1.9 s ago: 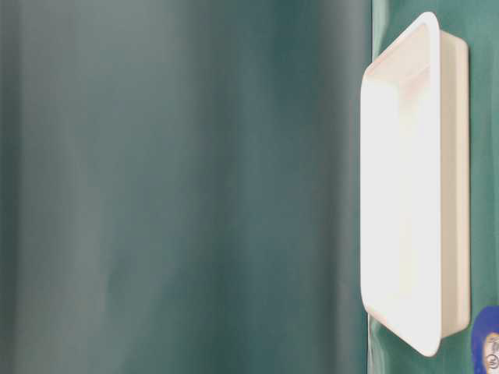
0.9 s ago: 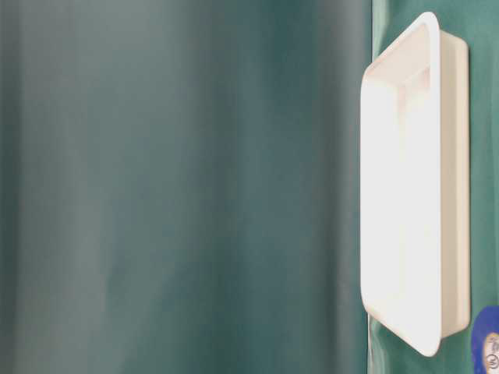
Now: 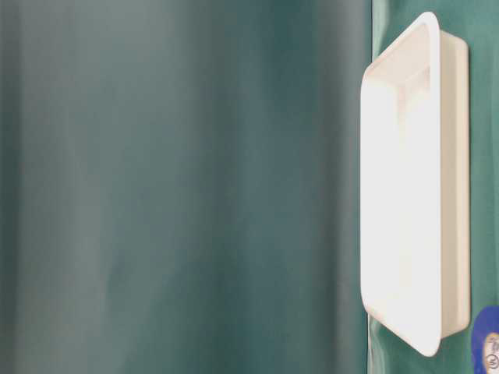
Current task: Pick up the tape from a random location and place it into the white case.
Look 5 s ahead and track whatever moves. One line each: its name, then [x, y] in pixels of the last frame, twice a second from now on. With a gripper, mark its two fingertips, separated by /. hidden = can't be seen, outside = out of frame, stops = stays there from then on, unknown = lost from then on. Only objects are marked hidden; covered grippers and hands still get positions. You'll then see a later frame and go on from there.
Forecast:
left gripper: outside outside outside outside outside outside [170, 105]/[117, 165] [197, 123]/[159, 189] [218, 140]/[195, 211] [245, 145]/[246, 214] [442, 154]/[450, 225]

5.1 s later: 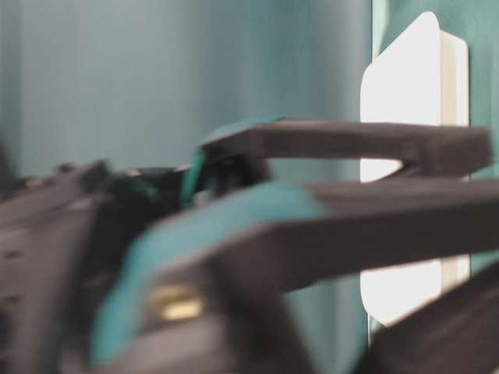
red tape roll: hidden hidden hidden hidden hidden hidden hidden hidden hidden [95, 300] [60, 305]
left gripper: [491, 156]/[497, 228] outside outside outside outside outside outside outside outside [193, 238]/[172, 277] [149, 241]/[119, 280]

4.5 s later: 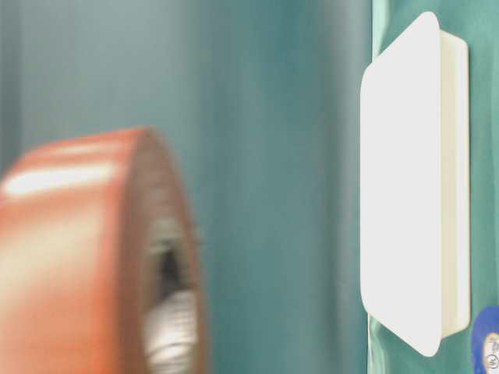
red tape roll: [95, 300] [59, 305] [22, 310] [19, 297] [89, 249] [167, 266] [187, 283] [204, 234] [218, 166] [265, 153] [324, 164]
left gripper: [193, 238]/[172, 277] [148, 241]/[118, 280] [102, 244]/[64, 283] [94, 240]/[57, 272] [144, 228]/[128, 237] [188, 263]/[183, 262] [202, 283]/[194, 282] [212, 233]/[207, 234] [223, 167]/[222, 166] [269, 155]/[270, 153] [327, 167]/[330, 165]

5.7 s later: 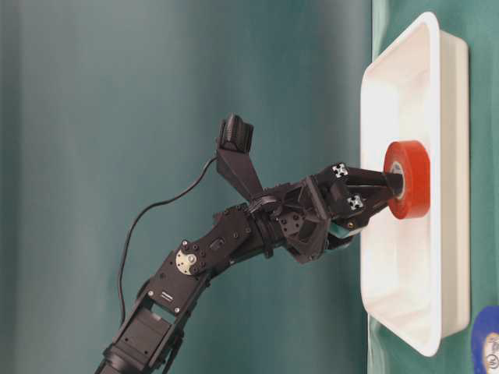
red tape roll: [408, 180] [409, 184] [423, 188] stops
left gripper: [409, 185]/[416, 181] [410, 189]/[418, 185] [398, 199]/[419, 181] [355, 210]/[374, 189] [305, 219]/[318, 199] [254, 229]/[262, 210] [248, 217]/[257, 208] [253, 201]/[265, 203] [231, 259]/[230, 282] [187, 352]/[168, 372] outside

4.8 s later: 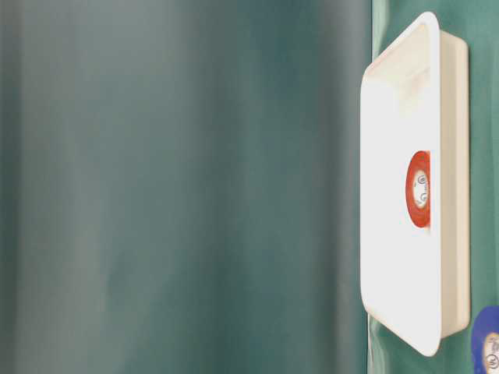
right gripper: outside outside [208, 1]/[213, 0] [198, 102]/[205, 99] [186, 235]/[194, 231] [170, 322]/[176, 320] [185, 372]/[186, 372] [283, 372]/[271, 370] [326, 372]/[304, 358] [328, 369]/[309, 346] [351, 370]/[336, 347]

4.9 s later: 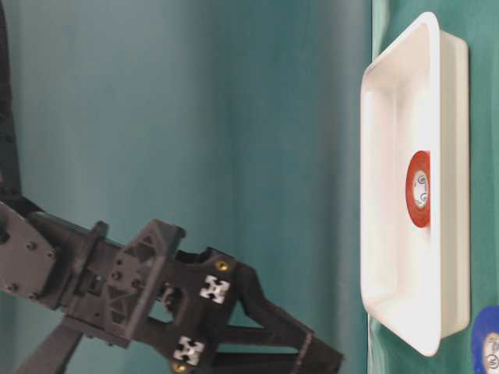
blue tape roll: [494, 352] [494, 352] [494, 352] [494, 352] [494, 352] [494, 352] hidden hidden [452, 352] [330, 332] [263, 316]
right gripper: [339, 369]/[324, 346] [396, 371]/[385, 351] [453, 372]/[446, 356] [497, 372]/[495, 360] outside outside outside outside [493, 372]/[466, 365] [355, 355]/[338, 343] [286, 334]/[271, 324]

